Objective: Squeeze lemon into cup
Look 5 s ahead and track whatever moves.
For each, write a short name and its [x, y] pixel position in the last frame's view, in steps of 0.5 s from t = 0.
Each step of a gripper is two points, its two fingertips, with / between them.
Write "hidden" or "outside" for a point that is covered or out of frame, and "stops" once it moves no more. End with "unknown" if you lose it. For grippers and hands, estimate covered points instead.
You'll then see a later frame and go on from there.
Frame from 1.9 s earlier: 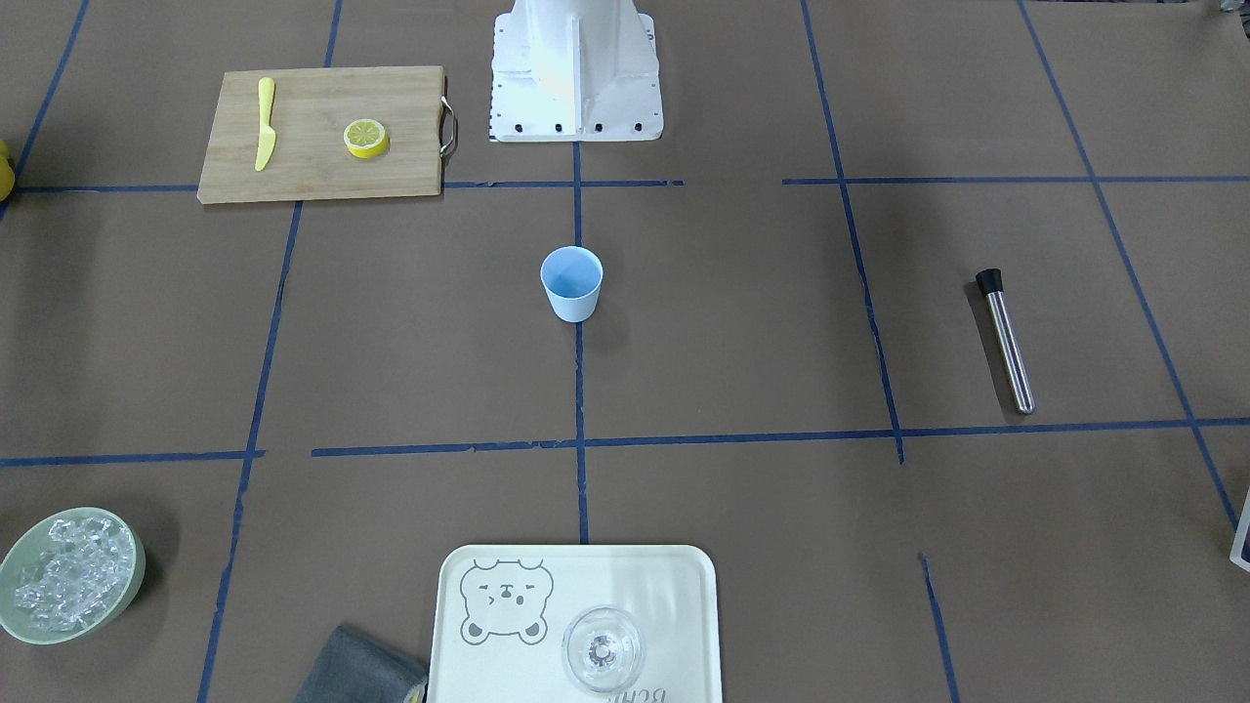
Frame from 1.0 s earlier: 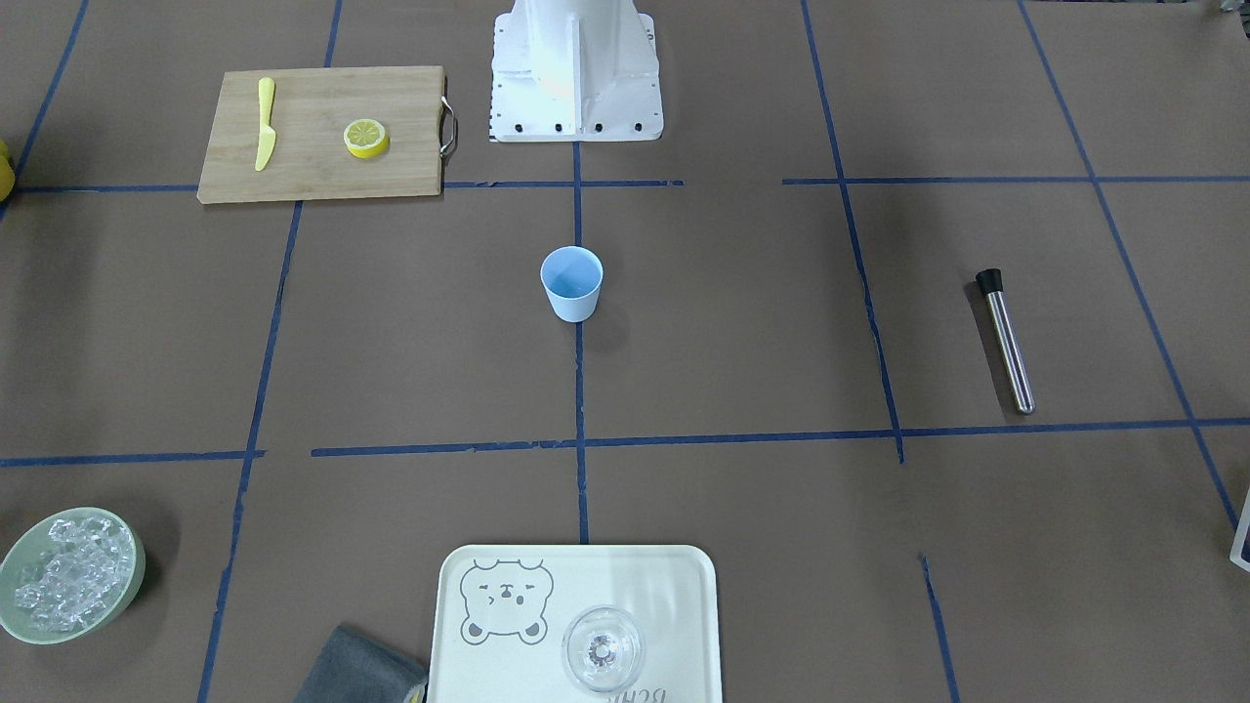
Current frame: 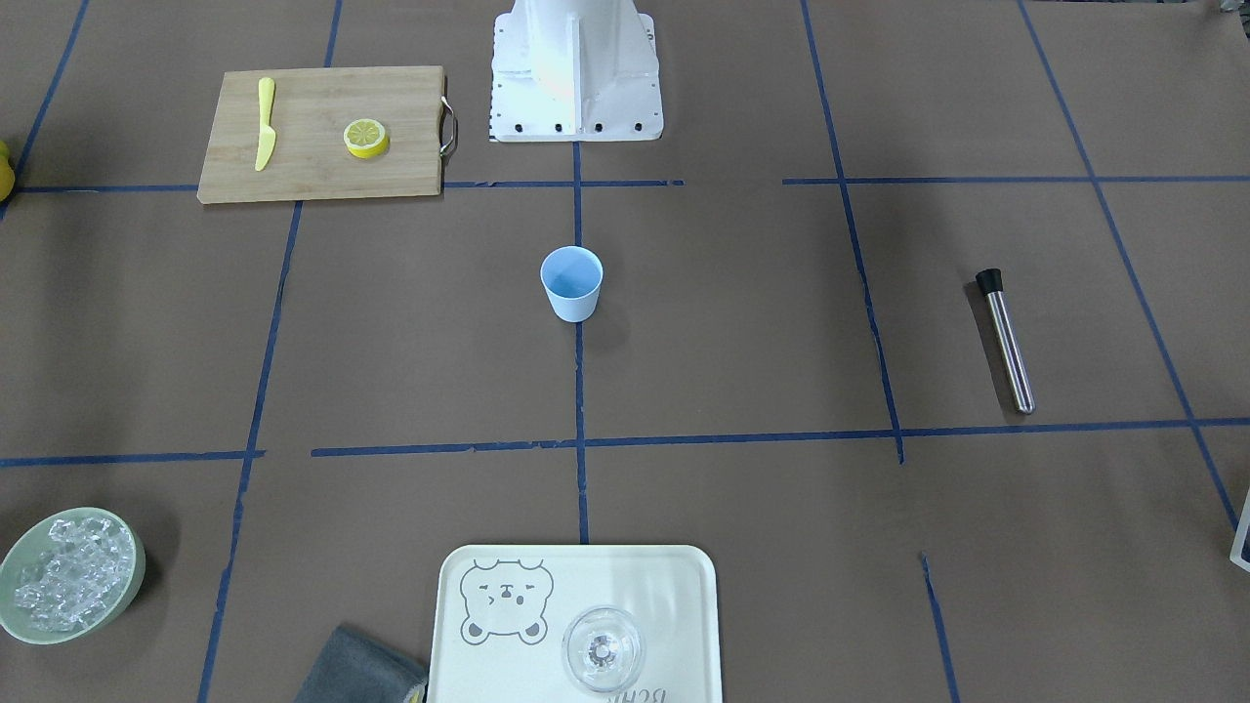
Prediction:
robot's right gripper: outside [78, 217]/[12, 238] [246, 189]/[183, 205] [349, 153]/[288, 162] [368, 132]/[308, 141] [377, 130]/[317, 139] [400, 129]/[340, 137] [396, 135]/[336, 141] [393, 137]/[335, 142] [389, 136]/[337, 141] [382, 138]/[342, 142]

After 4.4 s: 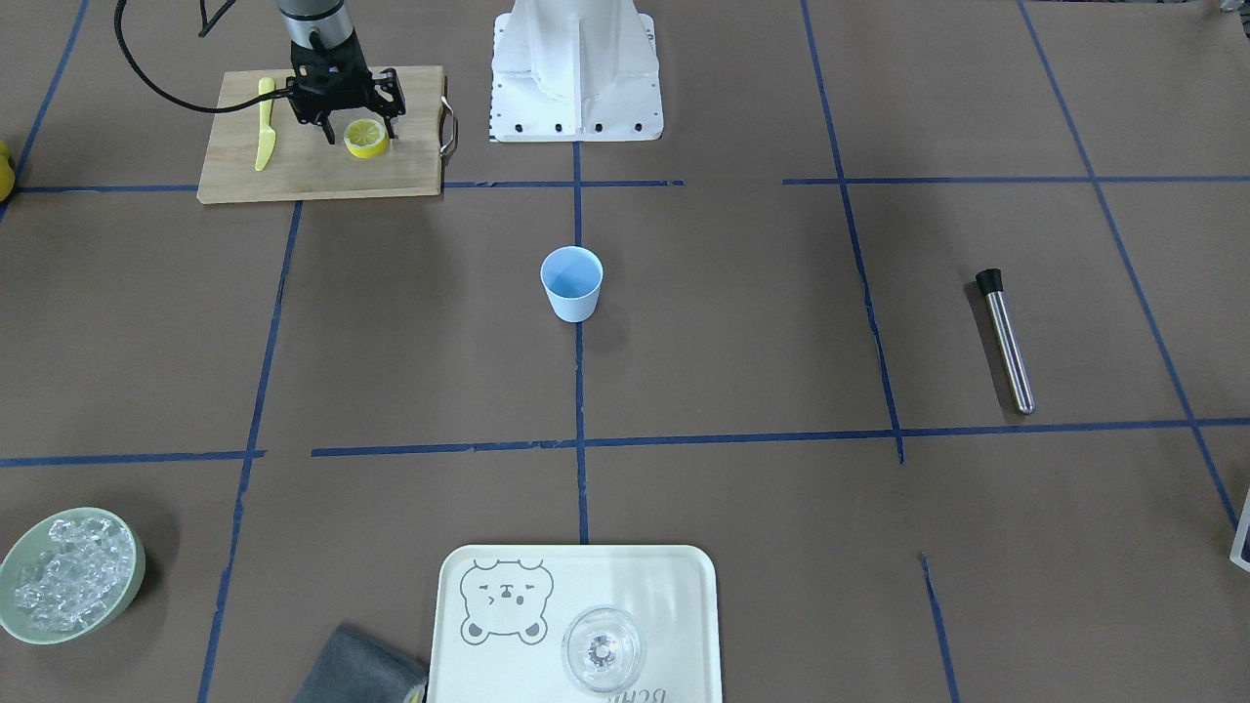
yellow lemon slice: [365, 133] [360, 126] [355, 120] [350, 113] [369, 117] [393, 124] [479, 189] [524, 224] [549, 242] [569, 264] [572, 291]
yellow lemon slice: [365, 139] [355, 139] [345, 140] [334, 141] stops
robot's right gripper: [390, 136]/[336, 141] [384, 138]/[341, 142] [380, 131]/[343, 135] [367, 125]/[344, 127] [382, 122]/[360, 125] [429, 152]/[404, 156] [523, 221]/[491, 222] [574, 246]/[542, 247] [588, 268]/[554, 269] [597, 266]/[537, 267] [553, 265]/[484, 265]

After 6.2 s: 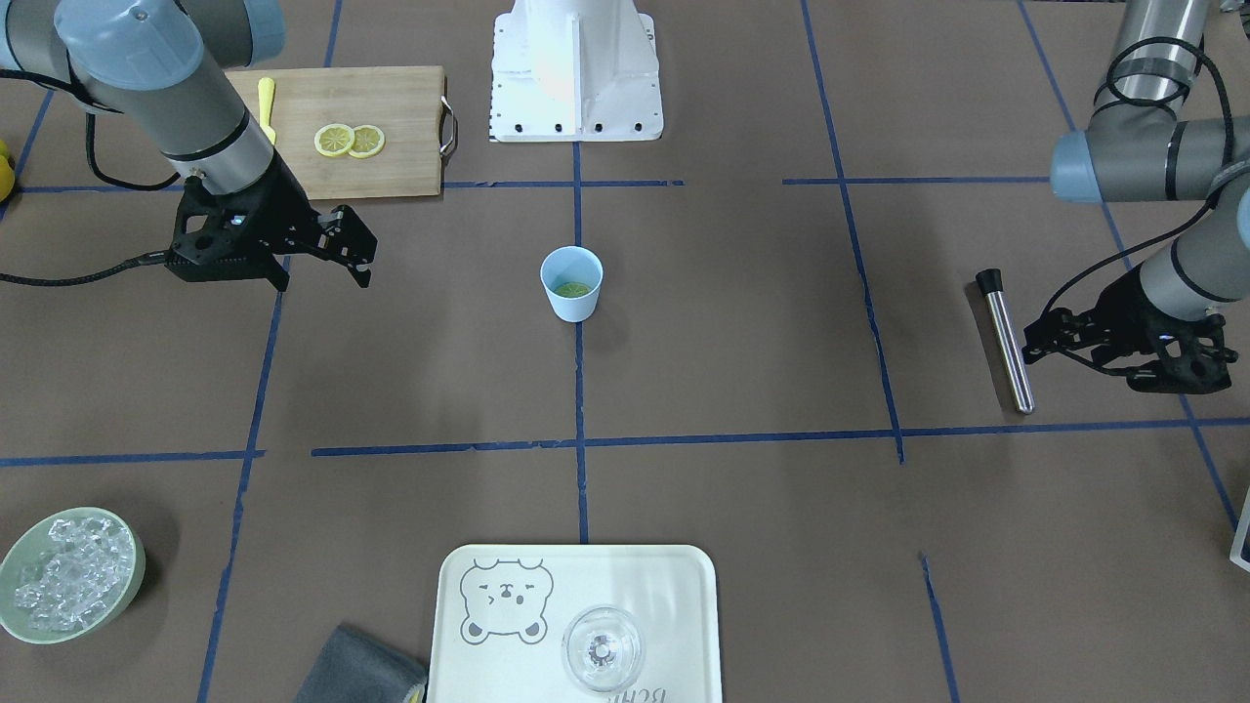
steel muddler with black tip: [1006, 340] [1006, 340] [1006, 340] [1006, 340] [1009, 341] [932, 325] [802, 296] [673, 268] [620, 256] [581, 248] [556, 248]
robot's left gripper: [1091, 359]/[1027, 355] [1054, 370]/[992, 367] [1043, 373]/[986, 369] [1034, 373]/[996, 371] [1025, 375]/[1005, 374] [1012, 375]/[991, 372] [885, 346]/[862, 335] [680, 291]/[661, 272] [576, 244]/[559, 227] [551, 236]/[533, 220] [548, 247]/[531, 232]
robot's right gripper: [364, 283]/[289, 286] [366, 281]/[291, 285] [368, 280]/[293, 284] [368, 279]/[294, 283] [368, 270]/[293, 275] [365, 258]/[290, 265] [344, 263]/[269, 268] [313, 286]/[236, 292] [250, 308]/[169, 313] [187, 316]/[104, 317] [178, 319]/[96, 320]

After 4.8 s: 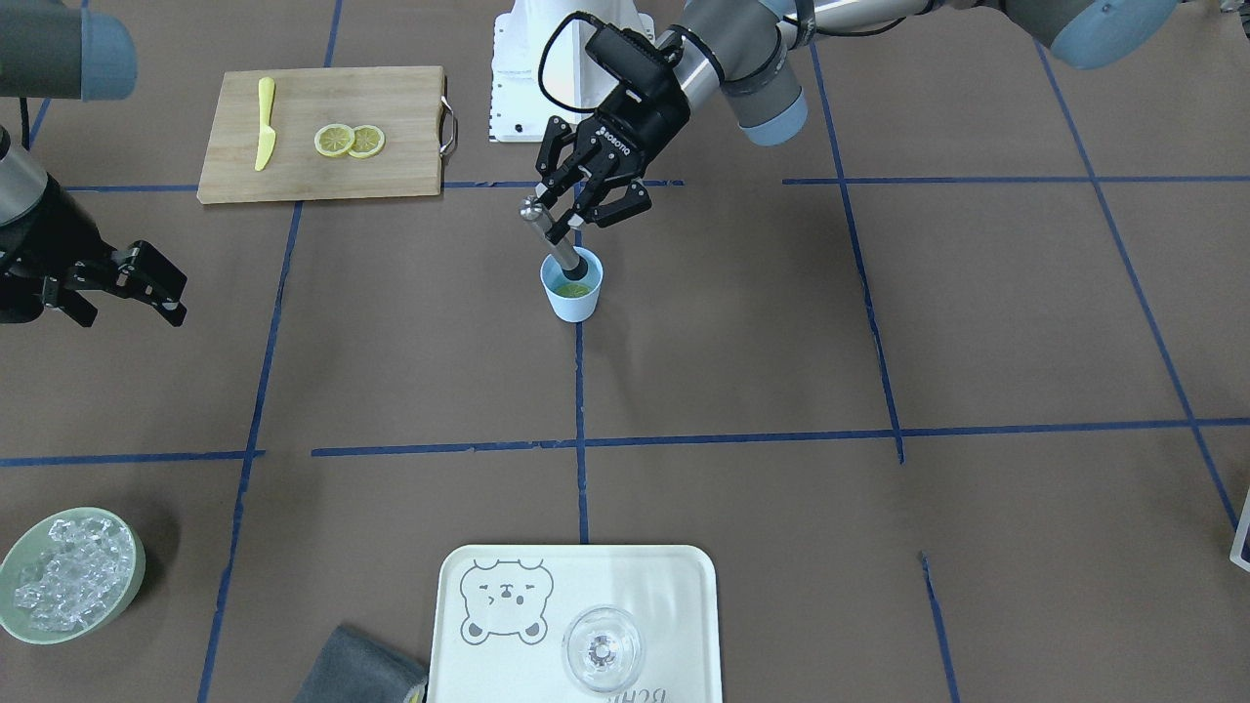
steel muddler with black tip: [557, 242] [555, 258] [547, 249] [538, 237] [556, 244] [611, 277] [713, 316] [855, 339] [934, 342] [999, 344] [1003, 334]
robot's left gripper: [548, 240]/[531, 225] [547, 258]/[531, 243] [549, 267]/[534, 252] [535, 251]/[519, 236] [518, 205]/[500, 187] [570, 267]/[548, 250] [768, 347]/[744, 332] [918, 385]/[895, 383] [980, 401]/[959, 401] [1019, 376]/[998, 376] [1025, 365]/[1004, 366]

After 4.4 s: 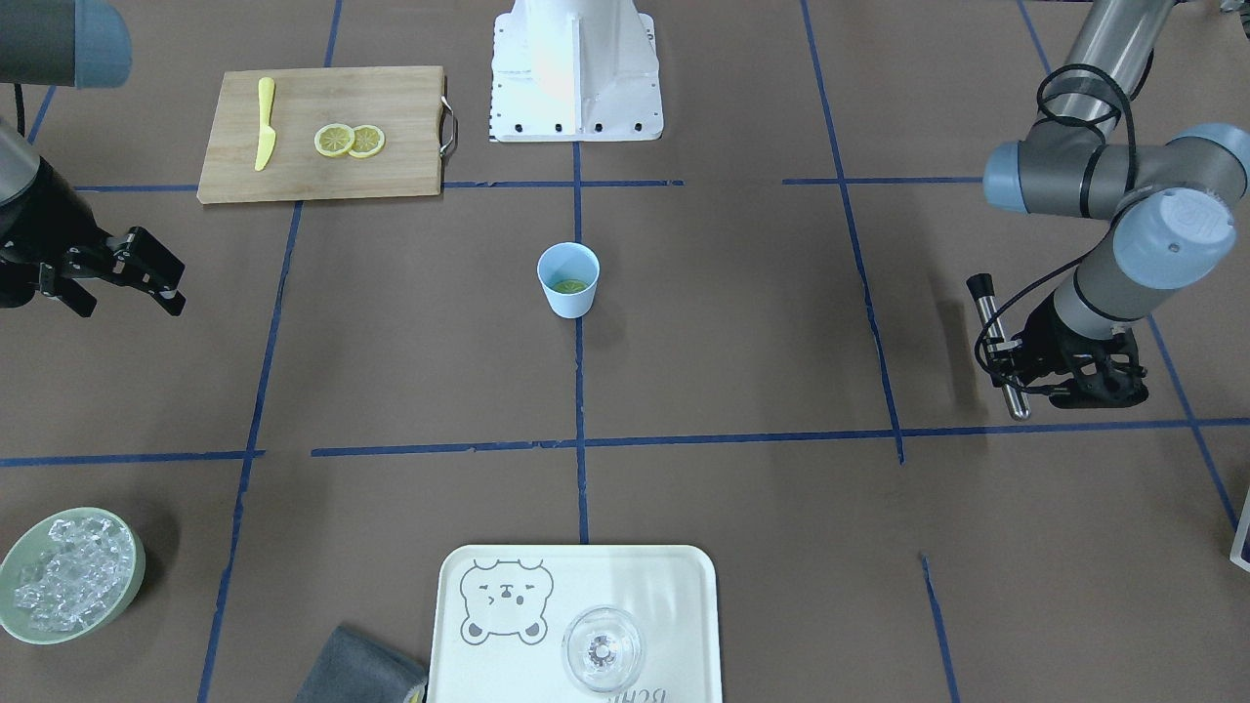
steel muddler with black tip: [998, 346] [1003, 335] [998, 330] [992, 325] stops
robot's left gripper: [1014, 381]/[993, 381] [1024, 367]/[1004, 368] [1024, 360]/[1003, 361] [1010, 356]/[989, 356] [1007, 354]/[987, 355] [1004, 353]/[984, 354] [1009, 352]/[980, 353] [1016, 349]/[964, 350] [1045, 348]/[977, 342] [1180, 326]/[1111, 316] outside/[1194, 321]
robot's right gripper: [178, 309]/[95, 310] [180, 300]/[97, 301] [177, 296]/[95, 297] [177, 296]/[95, 297] [177, 297]/[95, 298] [177, 297]/[95, 298] [177, 296]/[95, 297] [178, 296]/[96, 297] [154, 299]/[71, 300] [82, 302]/outside outside

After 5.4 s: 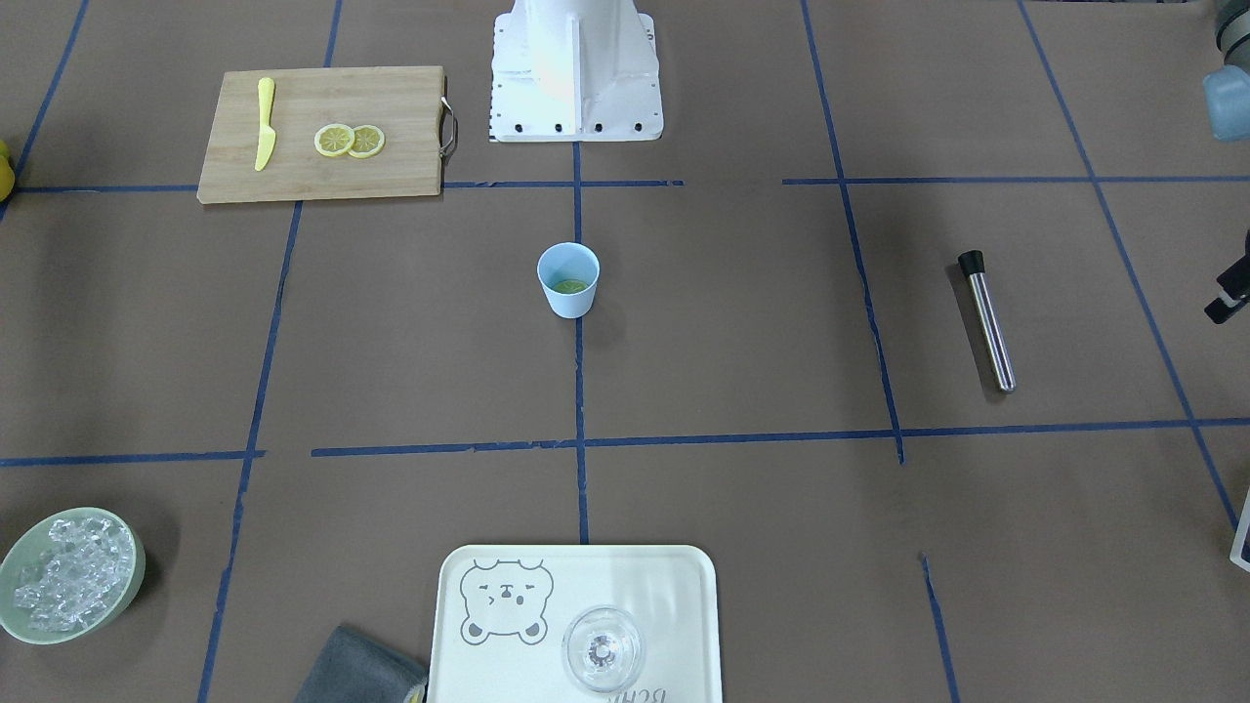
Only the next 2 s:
robot's left gripper: outside/[1222, 318] outside outside outside outside

